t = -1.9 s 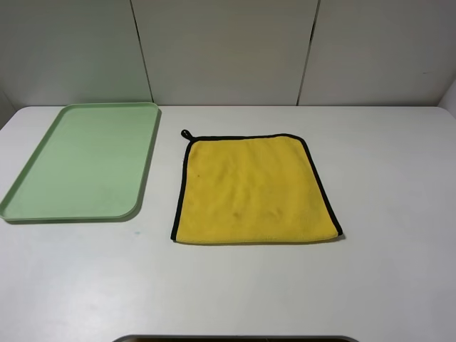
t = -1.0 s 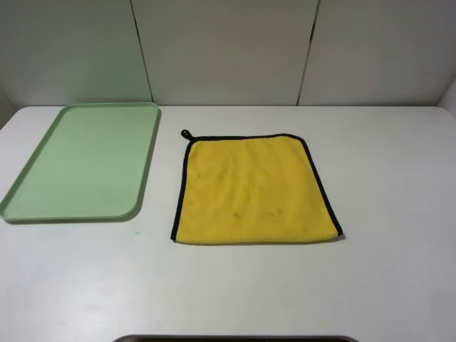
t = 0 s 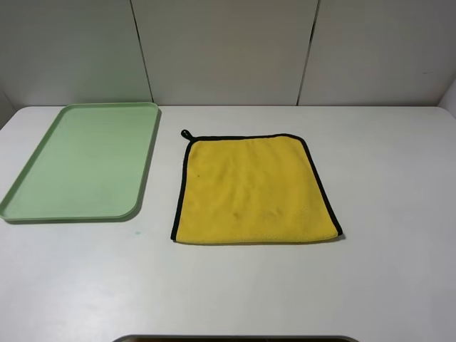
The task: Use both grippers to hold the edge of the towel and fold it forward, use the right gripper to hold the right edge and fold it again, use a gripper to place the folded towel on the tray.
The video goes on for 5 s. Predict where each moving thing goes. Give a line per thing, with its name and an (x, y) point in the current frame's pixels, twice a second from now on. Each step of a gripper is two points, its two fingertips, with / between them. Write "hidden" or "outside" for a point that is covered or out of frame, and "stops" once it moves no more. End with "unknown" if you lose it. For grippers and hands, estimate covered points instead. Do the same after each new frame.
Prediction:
left gripper: outside (66, 191)/(29, 132) (100, 218)/(79, 158) (140, 250)/(139, 190) (148, 253)/(148, 196) (156, 256)/(156, 202) (162, 252)/(162, 199) (171, 246)/(170, 193) (177, 254)/(177, 203) (189, 269)/(190, 218) (199, 274)/(201, 224)
right gripper: outside (365, 148)/(392, 121) (332, 170)/(352, 143) (298, 205)/(308, 174) (311, 231)/(314, 191) (323, 254)/(319, 206) (328, 257)/(324, 209) (330, 261)/(325, 214) stops

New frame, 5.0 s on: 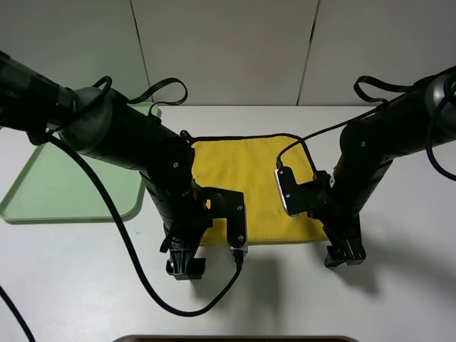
yellow towel with black trim: (252, 190) (252, 198) (253, 199) (253, 200) (254, 204) (256, 207) (259, 208) (261, 206) stops
left gripper: (199, 274)/(201, 224) (203, 251)/(203, 242) (203, 243)/(203, 236) (199, 243)/(199, 236) (193, 236)/(194, 229) (188, 230)/(188, 222) (183, 224)/(184, 216) (183, 215)/(184, 208) (187, 196)/(187, 190) (198, 181)/(198, 175) (205, 177)/(205, 170)
right gripper: (328, 263)/(324, 216) (320, 246)/(312, 223) (315, 232)/(313, 224) (318, 233)/(317, 226) (320, 237)/(319, 230) (321, 241)/(321, 233) (328, 241)/(328, 233) (335, 236)/(335, 228) (336, 219)/(336, 211) (333, 206)/(334, 199) (330, 196)/(330, 189)

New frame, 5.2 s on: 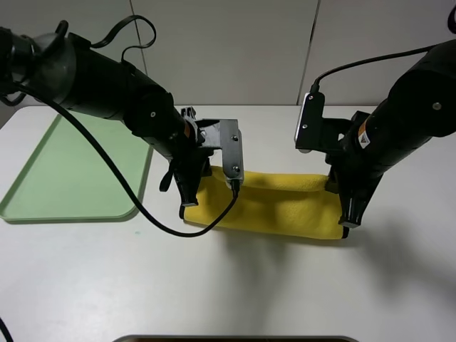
left gripper: (207, 175)/(207, 169) (209, 183)/(209, 164) (211, 191)/(210, 159) (213, 198)/(212, 155) (213, 199)/(212, 155) (214, 199)/(212, 155) (214, 199)/(212, 155) (214, 199)/(212, 155) (214, 199)/(212, 155) (213, 200)/(209, 156) (211, 196)/(194, 155)
right gripper: (328, 189)/(328, 182) (332, 193)/(334, 176) (336, 197)/(340, 170) (340, 201)/(345, 164) outside outside outside outside outside outside outside

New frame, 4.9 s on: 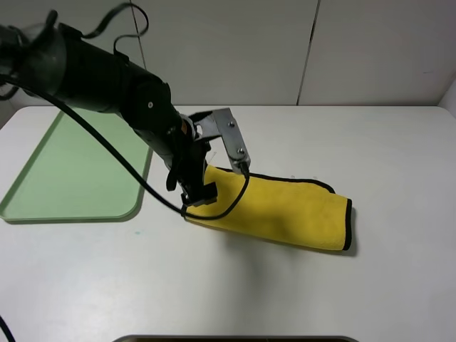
yellow towel with black trim: (269, 209) (269, 209) (269, 209) (269, 209) (269, 209) (269, 209) (269, 209) (261, 209) (243, 208) (221, 206) (200, 205)
left gripper: (211, 199)/(200, 155) (213, 181)/(163, 160) (218, 172)/(163, 178) (223, 176)/(169, 182) (217, 194)/(163, 195) (220, 197)/(170, 197) (214, 196)/(187, 196) (200, 196)/(193, 195) (189, 191)/(182, 189) (181, 181)/(174, 179) (173, 172)/(166, 168)

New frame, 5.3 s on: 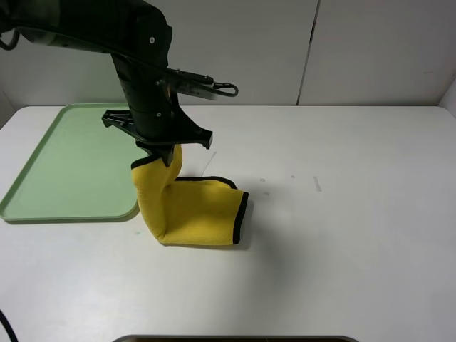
yellow towel with black trim: (187, 204) (196, 208) (202, 211) (203, 210) (203, 210) (203, 210) (203, 210) (203, 211) (203, 211) (202, 212) (202, 215)
left gripper: (168, 166)/(161, 162) (198, 186)/(191, 182) (218, 197)/(211, 194) (238, 201)/(194, 192) (220, 201)/(165, 191) (200, 200)/(137, 190) (203, 204)/(144, 199) (208, 208)/(153, 208) (216, 204)/(165, 207) (209, 203)/(172, 203) (198, 206)/(184, 204)

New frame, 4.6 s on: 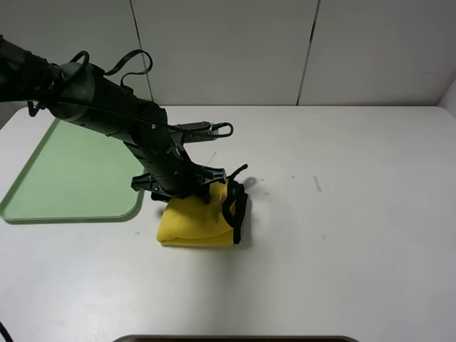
yellow towel with black trim: (202, 212) (200, 215) (155, 199) (110, 183) (94, 165) (92, 161) stops
left gripper: (207, 203)/(173, 203) (195, 206)/(185, 204) (153, 188)/(144, 185) (113, 170)/(105, 167) (94, 154)/(87, 151) (97, 150)/(64, 148) (91, 145)/(33, 144) (62, 150)/(7, 147) (22, 171)/(0, 170) outside outside

